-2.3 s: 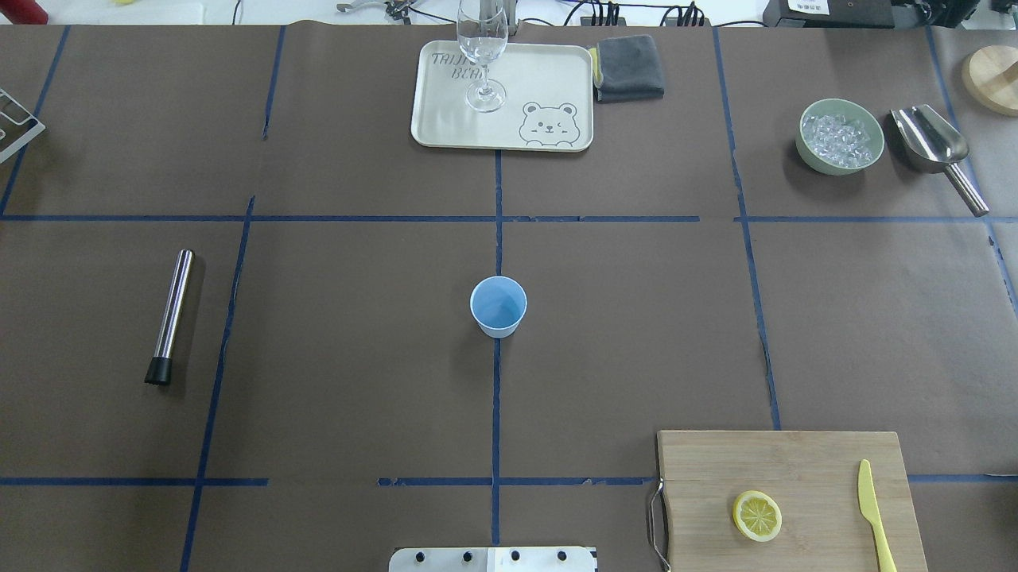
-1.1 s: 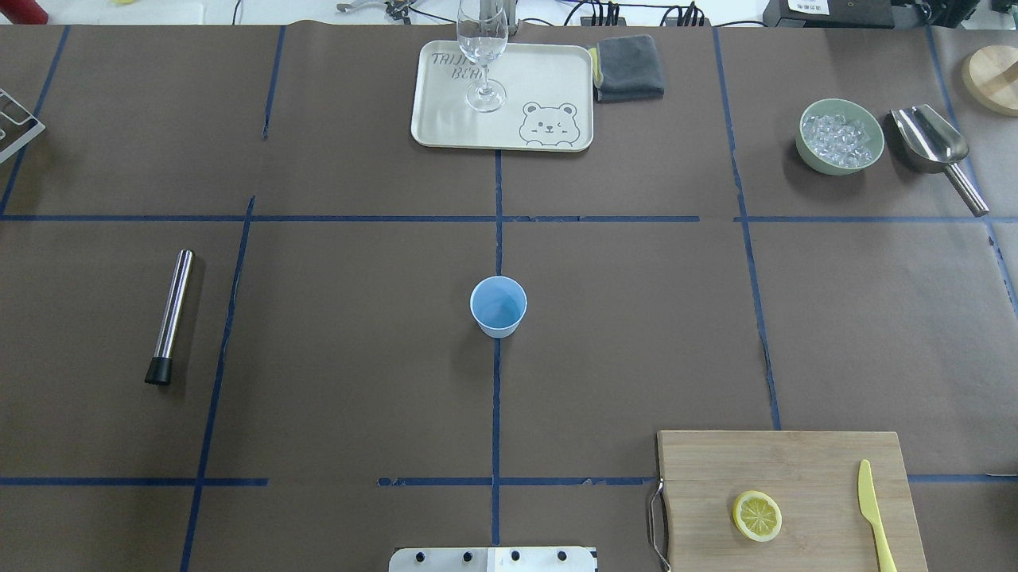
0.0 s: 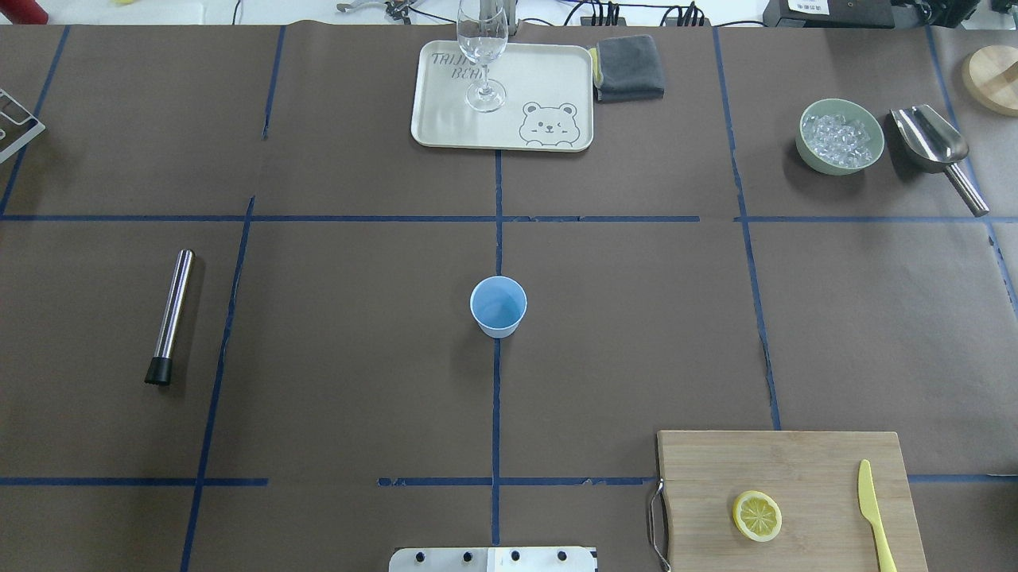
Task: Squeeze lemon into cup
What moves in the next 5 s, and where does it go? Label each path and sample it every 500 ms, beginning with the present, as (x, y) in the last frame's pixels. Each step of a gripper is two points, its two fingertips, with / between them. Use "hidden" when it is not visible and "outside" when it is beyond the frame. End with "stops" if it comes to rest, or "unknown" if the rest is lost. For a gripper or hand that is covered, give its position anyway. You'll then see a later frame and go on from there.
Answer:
robot's right gripper: outside (903, 282)/(957, 262) (781, 373)/(846, 361) (722, 467)/(789, 460) (724, 501)/(790, 492) (732, 510)/(797, 501) (731, 519)/(795, 507) (726, 522)/(789, 510) (722, 519)/(782, 507) stops

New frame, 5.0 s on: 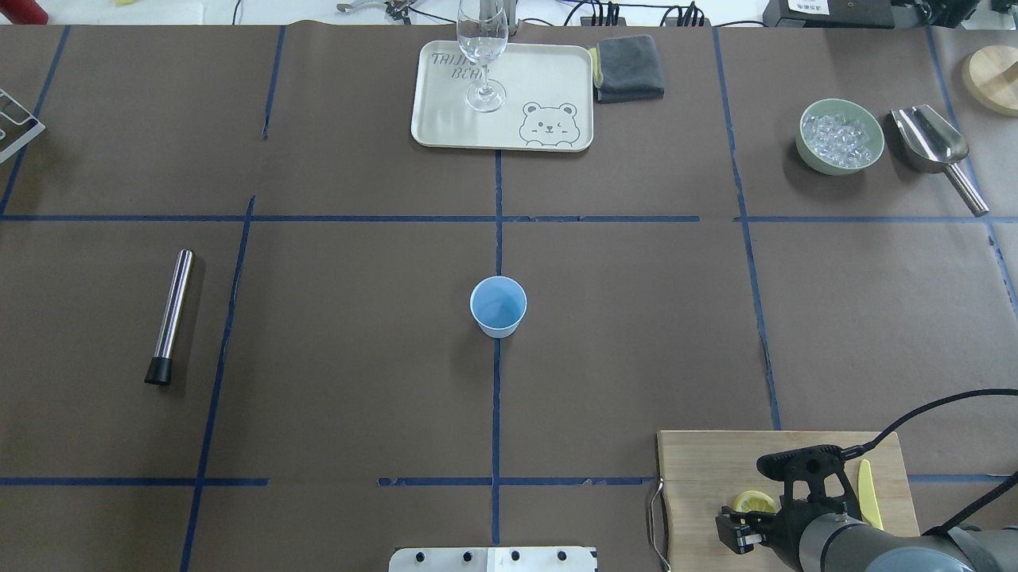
lemon slice: (754, 513) (752, 511) (751, 509) (744, 502) (712, 476) (655, 439) (572, 376) (512, 311) (492, 289) (498, 300) (496, 310)
lemon slice: (752, 513) (751, 512) (749, 510) (738, 505) (682, 483) (640, 470) (624, 467) hidden (624, 467) hidden hidden
robot's right gripper: (726, 514)/(780, 504) (729, 513)/(777, 504) (730, 512)/(773, 503) (723, 504)/(767, 496) (709, 480)/(755, 475) (637, 440)/(674, 439) (553, 360)/(591, 362) (482, 281)/(518, 283) (478, 273)/(506, 275) (466, 278)/(524, 281) (466, 283)/(535, 285)

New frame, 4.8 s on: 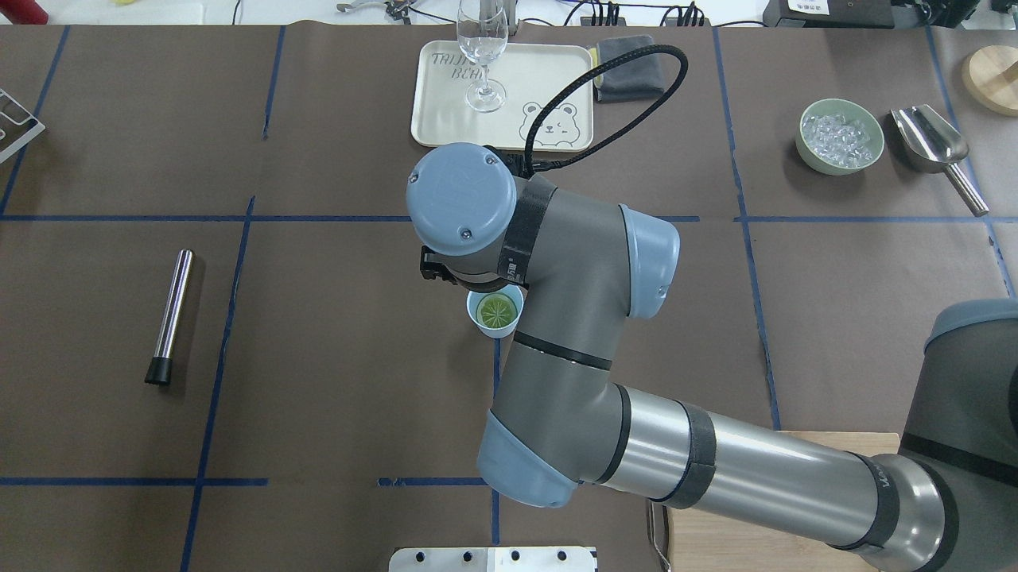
robot's left gripper: outside outside outside outside (28, 158)/(68, 194) (122, 217)/(173, 232) (168, 244)/(207, 248) (162, 250)/(202, 254) (169, 255)/(204, 259) (175, 260)/(207, 264) (183, 260)/(200, 263)
robot's right gripper: (459, 280)/(527, 283) (511, 259)/(583, 257) (685, 185)/(754, 173) (843, 193)/(912, 181) (989, 232)/outside outside outside outside outside stops

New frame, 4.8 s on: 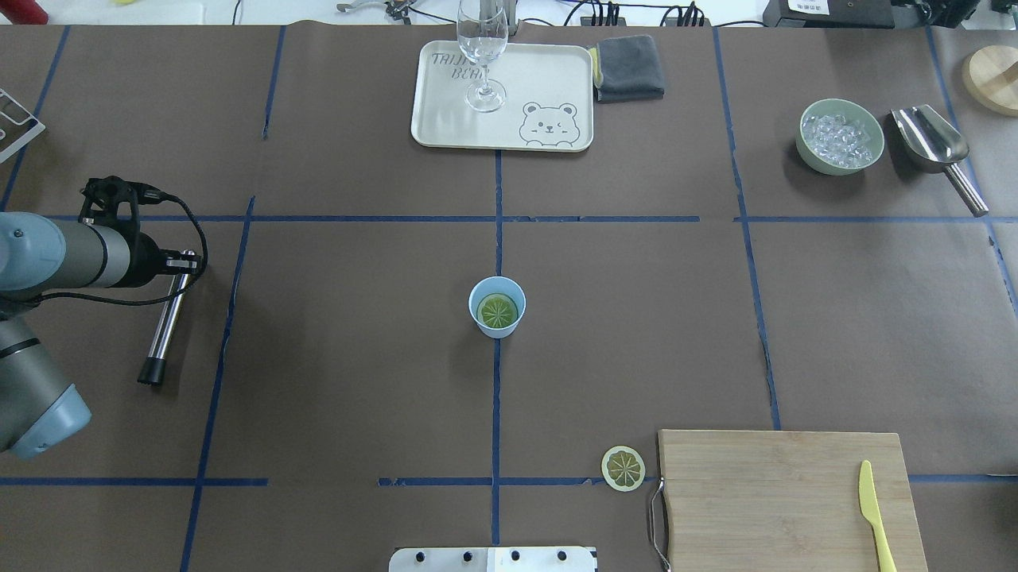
steel muddler with black tip: (167, 318) (182, 304) (256, 242) (354, 223) (448, 235) (508, 240) (513, 265) (508, 265) (503, 272) (511, 255) (501, 240)
robot's left gripper: (183, 262)/(199, 264) (199, 248)/(215, 252) (281, 175)/(296, 182) (377, 145)/(389, 157) (475, 175)/(483, 194) (533, 180)/(543, 200) (536, 211)/(546, 230) (530, 205)/(542, 223) (525, 223)/(536, 240) (541, 212)/(554, 230) (543, 175)/(557, 191)

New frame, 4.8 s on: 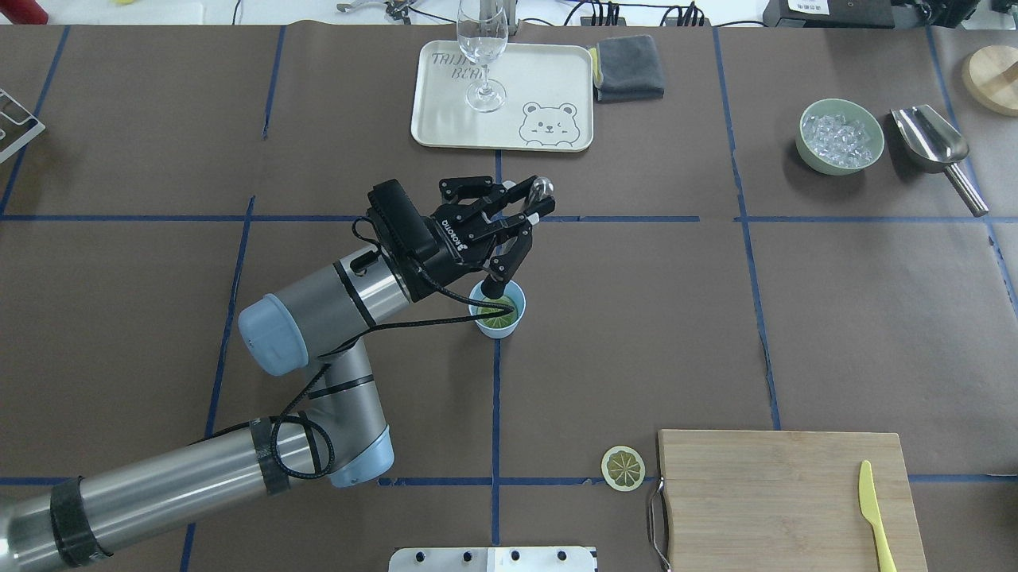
steel muddler with black tip: (517, 238) (476, 242) (434, 247) (322, 263) (213, 279) (177, 300) (169, 307) (170, 310) (179, 312) stops
robot's left gripper: (543, 183)/(556, 200) (537, 175)/(552, 190) (473, 182)/(488, 195) (359, 190)/(375, 200) (237, 224)/(256, 230) (192, 242)/(211, 247) (182, 250)/(201, 254) (182, 253)/(201, 257) (179, 253)/(208, 259) (152, 225)/(212, 243) (41, 143)/(104, 168)

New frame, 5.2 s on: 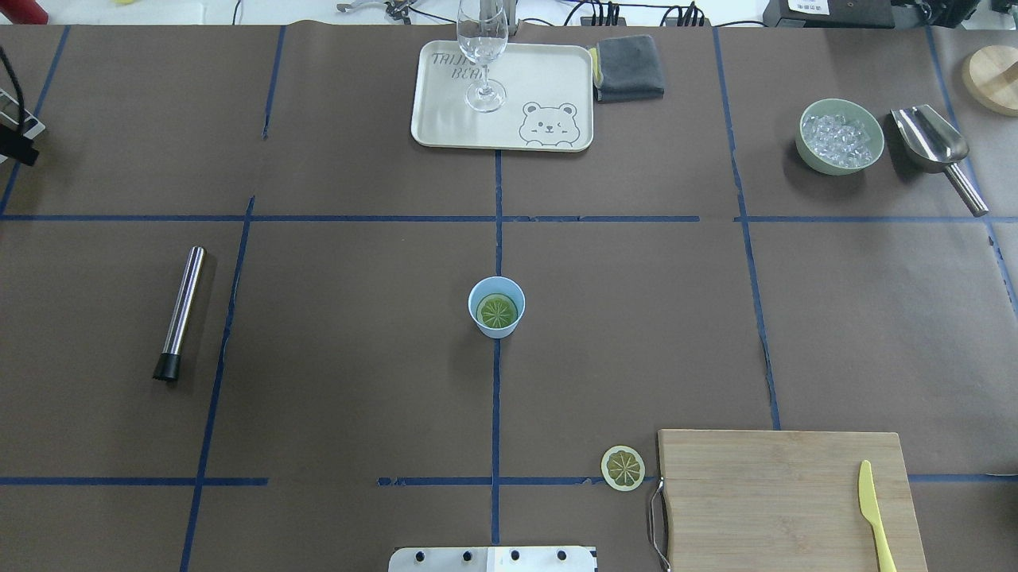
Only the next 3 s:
robot's left gripper: outside/(28, 157) outside outside outside outside outside outside

